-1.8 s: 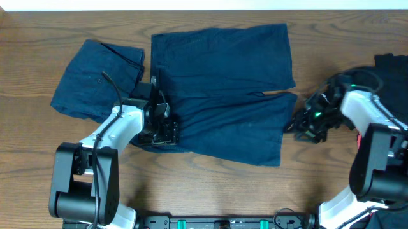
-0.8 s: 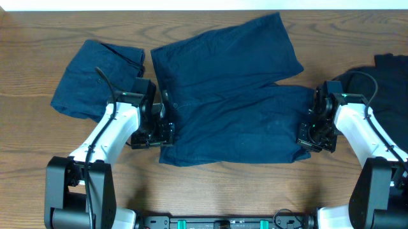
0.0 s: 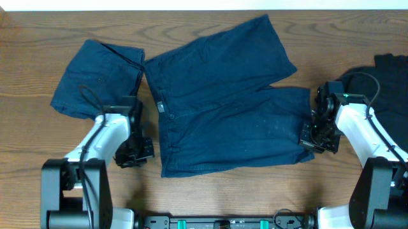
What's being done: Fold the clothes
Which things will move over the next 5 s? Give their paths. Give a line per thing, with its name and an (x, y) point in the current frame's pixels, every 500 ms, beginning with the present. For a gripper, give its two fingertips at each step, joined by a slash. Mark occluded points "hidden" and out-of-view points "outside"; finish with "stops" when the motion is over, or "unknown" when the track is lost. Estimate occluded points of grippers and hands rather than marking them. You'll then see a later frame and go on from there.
navy blue shorts: (226, 102) (227, 103) (227, 103) (226, 103) (223, 103) (221, 104) (225, 107) (232, 111) (228, 113) (222, 114) (220, 113)
robot's left gripper: (143, 165)/(143, 165) (144, 162)/(150, 161) (164, 157)/(176, 156) (177, 165)/(178, 165) (171, 167)/(172, 167) (162, 162)/(178, 161) (165, 137)/(182, 138) (164, 128)/(181, 129) (171, 130)/(171, 130) (159, 130)/(159, 130) (157, 129)/(157, 129)
robot's right gripper: (307, 150)/(307, 150) (305, 144)/(316, 149) (307, 101)/(316, 105) (298, 97)/(302, 99) (299, 73)/(299, 74) (294, 104)/(301, 112) (298, 127)/(298, 127) (310, 127)/(323, 133) (312, 124)/(323, 130) (293, 117)/(294, 117) (302, 96)/(303, 97)

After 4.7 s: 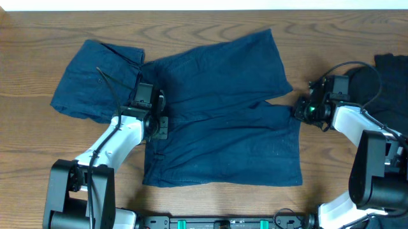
navy blue shorts: (221, 114) (218, 113) (218, 113) (218, 113) (220, 110) (224, 106) (224, 107) (221, 119) (219, 125) (220, 120) (221, 113)
robot's left gripper: (157, 130)/(158, 130) (153, 127)/(153, 128) (141, 133)/(159, 133) (141, 139)/(168, 137) (148, 163)/(174, 158) (165, 187)/(180, 181) (170, 184)/(170, 183) (152, 177)/(153, 177) (146, 173)/(147, 172) (148, 163)/(149, 163) (152, 152)/(153, 151)
robot's right gripper: (292, 111)/(292, 111) (304, 92)/(316, 102) (300, 134)/(311, 144) (295, 170)/(301, 175) (317, 151)/(317, 151) (320, 151)/(320, 151) (320, 150)/(320, 150) (339, 145)/(339, 145) (317, 155)/(319, 156) (283, 150)/(283, 150) (283, 115)/(283, 115)

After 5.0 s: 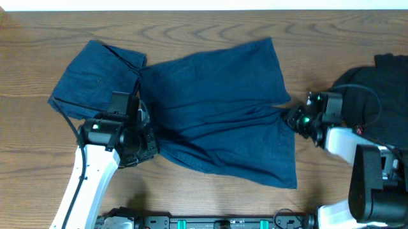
navy blue shorts: (221, 113) (221, 113) (221, 113) (220, 113) (223, 107) (235, 127) (248, 111) stops
robot's left gripper: (152, 152)/(153, 151) (152, 152)/(153, 152) (152, 152)/(153, 151) (152, 152)/(153, 152) (160, 166)/(161, 166) (177, 199)/(177, 199) (163, 167)/(164, 167) (174, 132)/(186, 130) (182, 130)/(195, 128) (190, 130)/(196, 129) (190, 130)/(191, 130)
robot's right gripper: (283, 115)/(283, 115) (292, 142)/(301, 150) (284, 183)/(295, 194) (287, 183)/(287, 183) (318, 140)/(318, 140) (347, 124)/(347, 124) (326, 65)/(326, 65) (307, 64)/(307, 64) (305, 64)/(305, 64) (304, 64)/(304, 64) (306, 61)/(306, 61)

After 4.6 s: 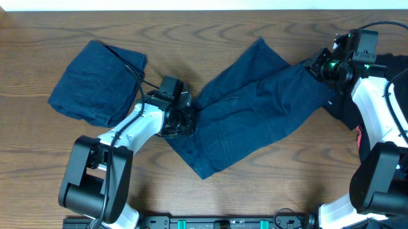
navy blue shorts: (246, 110) (245, 110) (244, 111) (242, 111) (238, 113) (234, 113) (227, 111) (215, 111) stops
robot's left gripper: (193, 129)/(194, 129) (187, 133)/(188, 133) (173, 144)/(174, 144) (167, 147)/(168, 146) (146, 154)/(165, 150) (185, 128)/(193, 129) (180, 126)/(187, 127) (153, 102)/(163, 102) (185, 117)/(189, 117) (190, 138)/(194, 139) (187, 139)/(195, 140)
robot's right gripper: (304, 64)/(304, 64) (306, 59)/(306, 59) (297, 47)/(297, 47) (283, 52)/(283, 52) (286, 52)/(298, 59) (290, 87)/(302, 94) (289, 111)/(289, 111) (283, 124)/(291, 128) (286, 90)/(286, 90) (257, 58)/(257, 58) (269, 63)/(269, 63)

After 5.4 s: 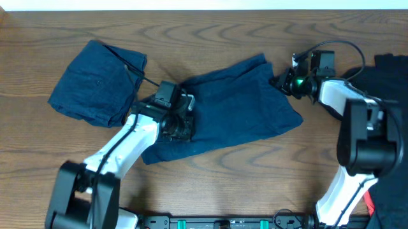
navy blue shorts: (216, 111) (216, 111) (215, 113) (213, 122) (213, 125) (213, 123) (214, 118) (218, 117) (222, 115) stops
robot's left gripper: (188, 130)/(195, 131) (185, 130)/(193, 132) (184, 134)/(192, 135) (182, 133)/(193, 136) (182, 133)/(194, 135) (188, 137)/(198, 140) (189, 140)/(199, 142) (189, 138)/(200, 141) (182, 142)/(197, 145) (191, 130)/(206, 133) (192, 138)/(205, 141)
robot's right gripper: (272, 82)/(272, 82) (276, 102)/(276, 102) (275, 126)/(275, 126) (273, 145)/(273, 145) (274, 107)/(274, 107) (262, 90)/(262, 90) (283, 78)/(283, 78) (260, 82)/(260, 82) (264, 71)/(264, 71) (249, 86)/(255, 87) (215, 88)/(215, 88)

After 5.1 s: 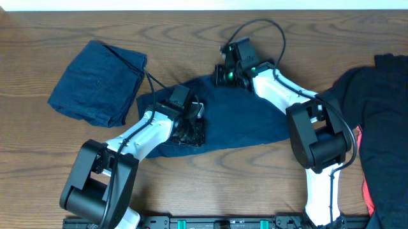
robot's left gripper: (192, 139)/(205, 141) (193, 139)/(205, 141) (192, 140)/(204, 142) (199, 97)/(213, 101) (196, 105)/(204, 107) (160, 95)/(170, 96) (186, 119)/(193, 120) (181, 150)/(185, 150) (169, 148)/(175, 146) (139, 130)/(164, 123) (136, 144)/(158, 131)
robot's right gripper: (211, 75)/(211, 75) (240, 84)/(240, 84) (235, 66)/(235, 66) (250, 97)/(250, 97) (246, 135)/(246, 135) (249, 139)/(249, 139) (242, 104)/(242, 104) (236, 121)/(236, 121) (286, 111)/(286, 111) (267, 97)/(273, 99) (249, 128)/(249, 128)

